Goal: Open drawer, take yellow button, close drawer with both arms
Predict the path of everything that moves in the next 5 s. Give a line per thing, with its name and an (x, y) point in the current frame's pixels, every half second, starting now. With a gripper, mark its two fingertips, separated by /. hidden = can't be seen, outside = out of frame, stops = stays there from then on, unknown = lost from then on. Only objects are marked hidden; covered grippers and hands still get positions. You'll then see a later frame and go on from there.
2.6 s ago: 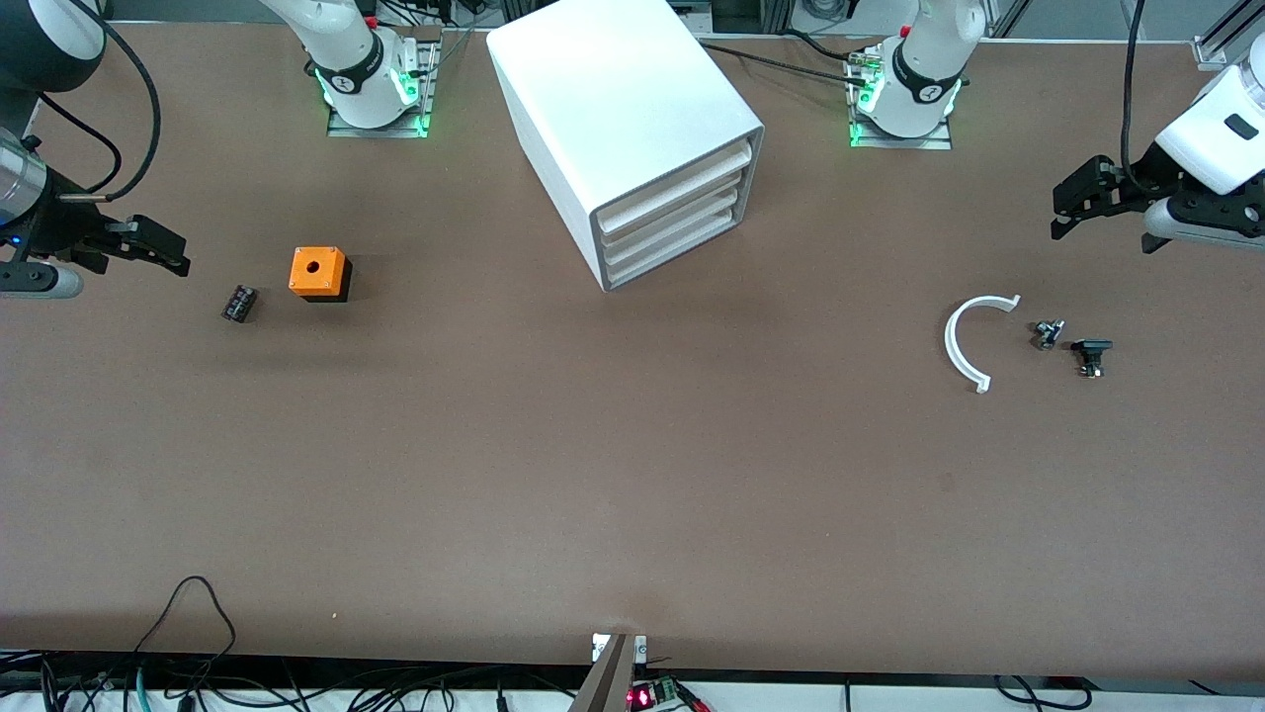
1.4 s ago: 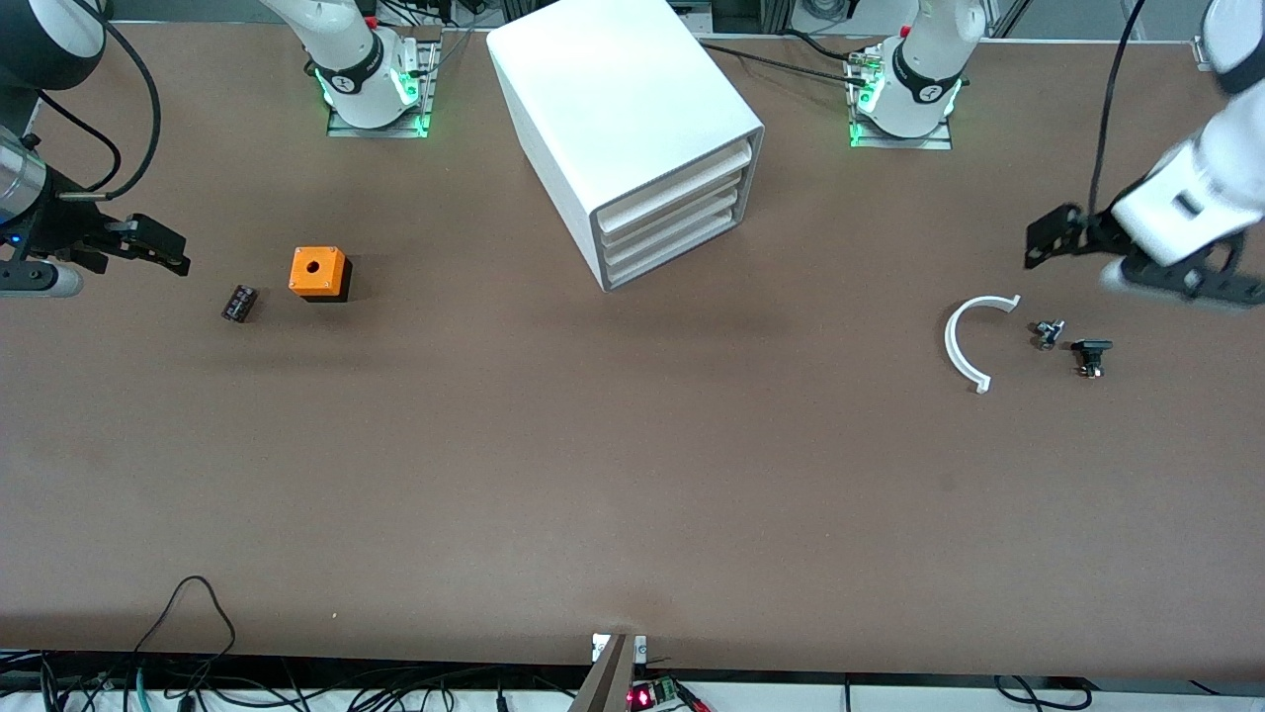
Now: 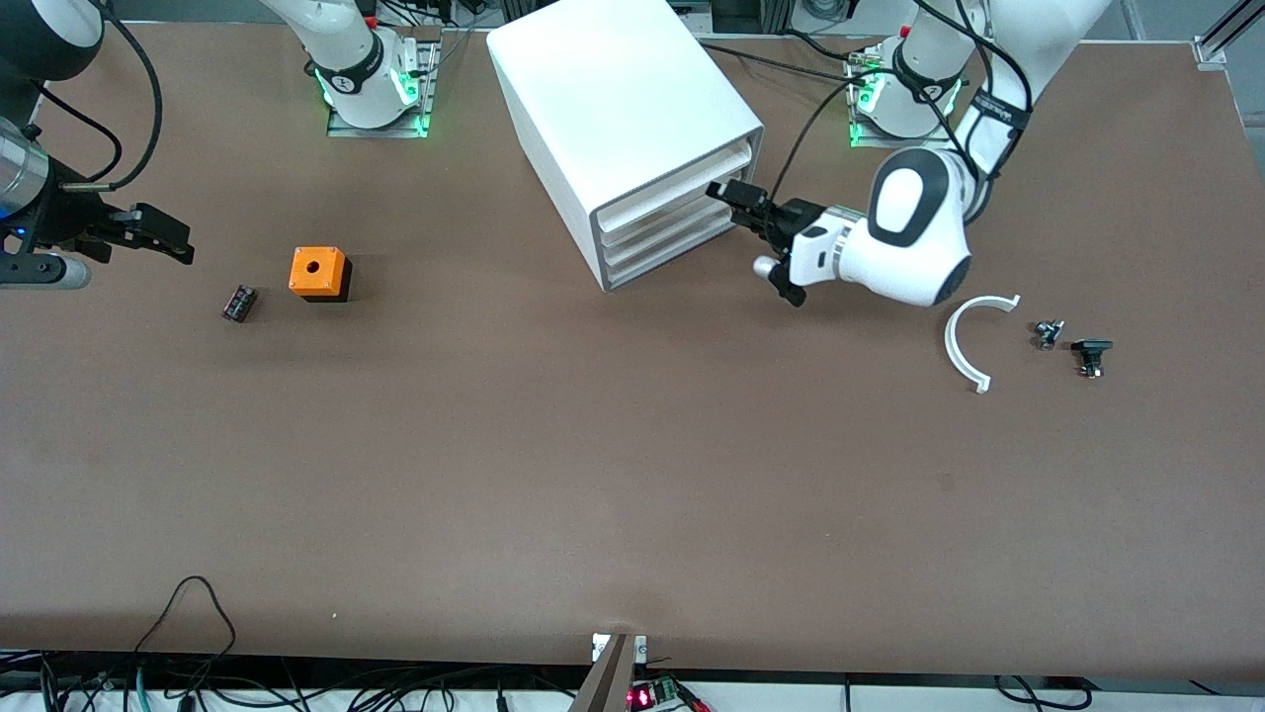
white top drawer: (646, 131) (646, 131) (668, 173) (704, 229) stops
yellow button with black body: hidden hidden (666, 192) (704, 247) stops
robot's left gripper: (711, 191)/(733, 216) (701, 161)/(719, 180) (716, 194)/(723, 200) (760, 266)/(773, 275) (865, 319)/(907, 346) (992, 295)/(1061, 321) (1055, 266)/(1134, 268) stops
robot's right gripper: (111, 256)/(187, 258) (111, 256)/(187, 257) (121, 257)/(196, 258) (225, 316)/(293, 306) (423, 324)/(476, 284) (585, 333)/(616, 270) (679, 313)/(692, 251) (706, 294)/(708, 235) (712, 281)/(708, 225) (714, 273)/(707, 224) (711, 262)/(707, 236)

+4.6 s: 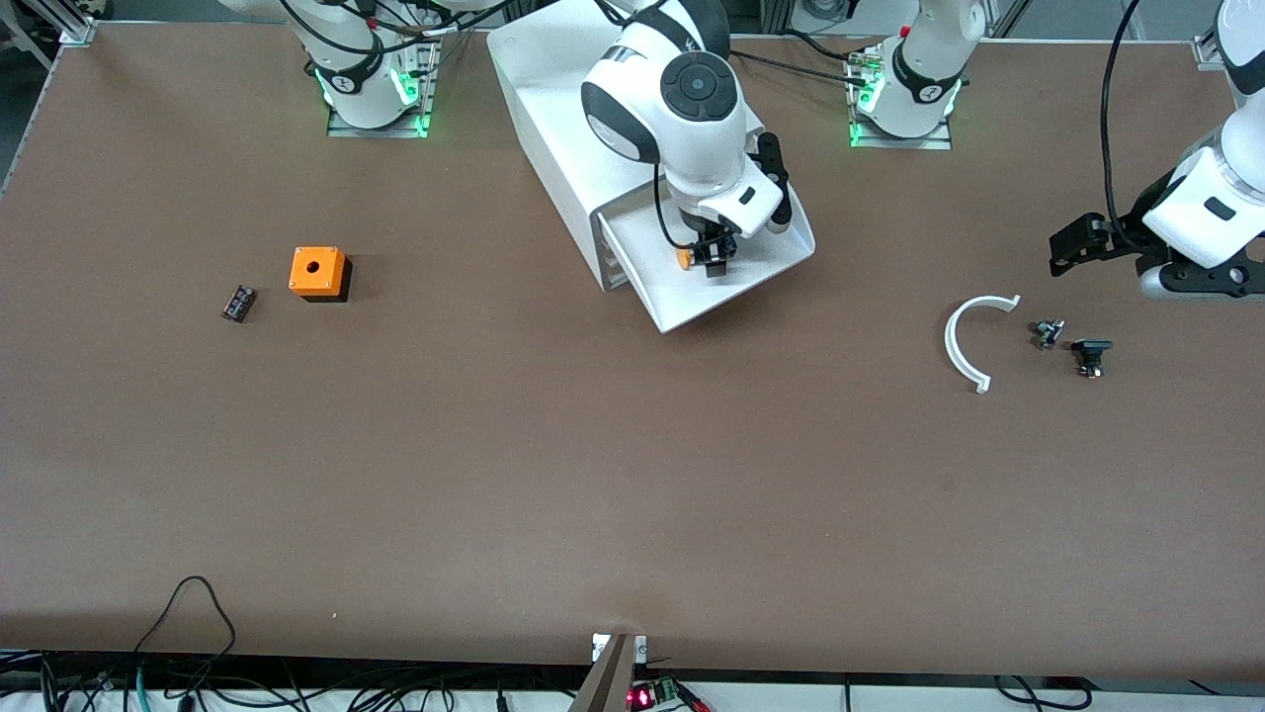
white top drawer: (706, 231) (706, 231) (706, 231) (706, 231) (691, 209) (664, 165) (649, 136) stops
yellow button with black body: (706, 249) (704, 244) (702, 238) (634, 271) hidden hidden (315, 355) (288, 358) (297, 357) (306, 356) (308, 356)
robot's left gripper: (1054, 269)/(1132, 270) (1054, 269)/(1132, 271) (1031, 295)/(1105, 293) (891, 339)/(950, 326) (763, 305)/(814, 286) (697, 230)/(749, 217) (690, 209)/(743, 197) (750, 265)/(804, 254) (949, 306)/(1011, 309) (1008, 261)/(1082, 265) (1017, 263)/(1091, 265)
robot's right gripper: (714, 270)/(708, 225) (710, 262)/(707, 237) (716, 258)/(712, 233) (661, 275)/(665, 246) (507, 355)/(528, 331) (366, 379)/(393, 369) (299, 368)/(325, 361) (277, 375)/(299, 365) (291, 364)/(321, 352) (273, 352)/(330, 338) (221, 299)/(294, 293)

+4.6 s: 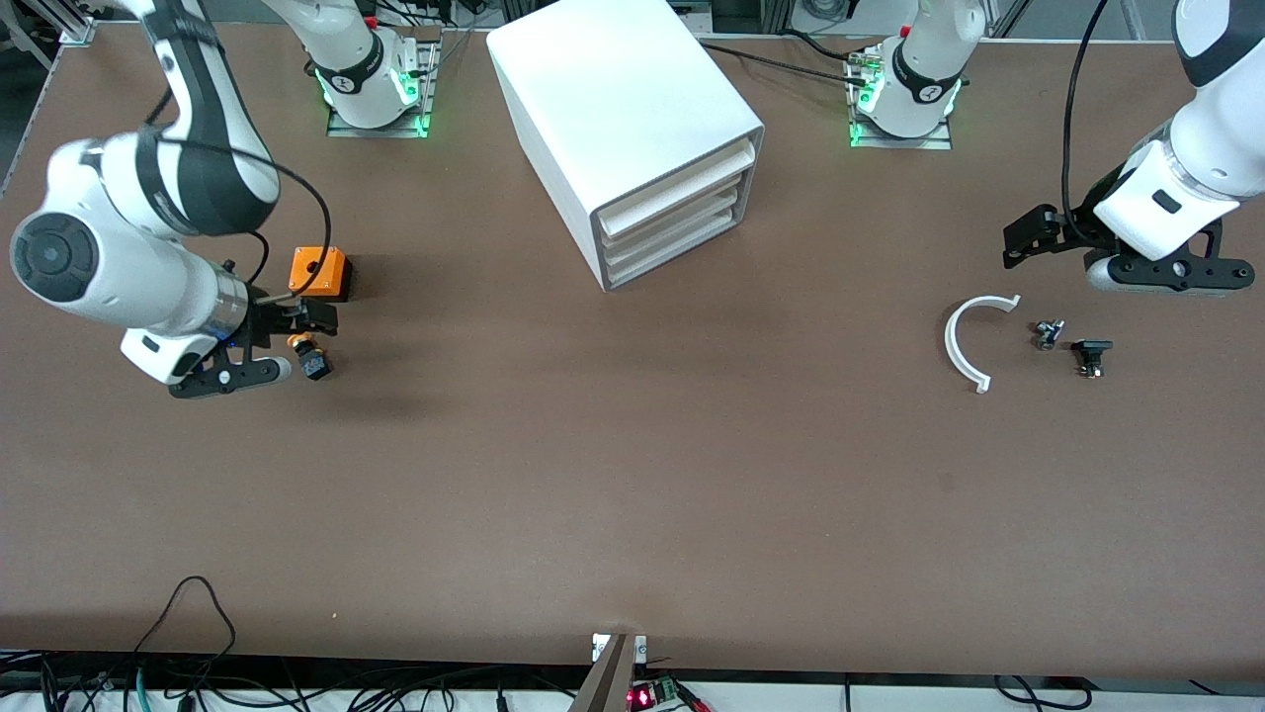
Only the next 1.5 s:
robot's right gripper: (268, 340)/(330, 329) (187, 300)/(267, 295) (53, 306)/(141, 318) (37, 285)/(115, 297)

